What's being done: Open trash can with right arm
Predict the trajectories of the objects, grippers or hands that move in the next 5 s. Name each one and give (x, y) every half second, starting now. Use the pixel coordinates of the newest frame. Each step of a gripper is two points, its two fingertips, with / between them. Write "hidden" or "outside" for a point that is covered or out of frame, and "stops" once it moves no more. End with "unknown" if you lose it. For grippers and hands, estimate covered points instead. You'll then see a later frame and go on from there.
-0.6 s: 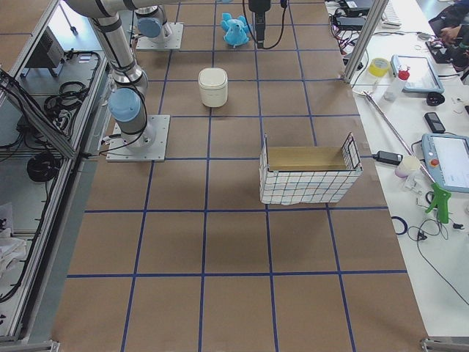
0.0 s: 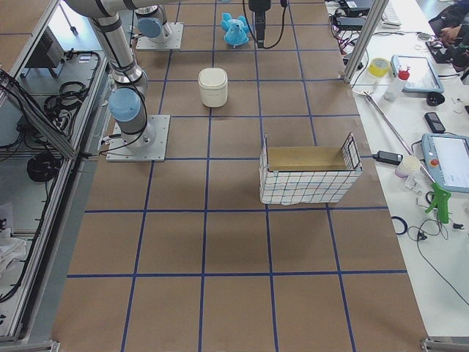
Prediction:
cream trash can lid: (213, 76) (213, 76) (213, 76) (213, 77) (213, 77) (212, 74) (212, 69) (211, 64) stops
black robot gripper: (260, 48)/(260, 47) (256, 47)/(256, 45) (251, 46)/(251, 45) (237, 60)/(237, 58) (222, 74)/(222, 72) (221, 74)/(221, 72) (231, 62)/(231, 61) (241, 51)/(241, 49) (249, 50)/(249, 48) stops

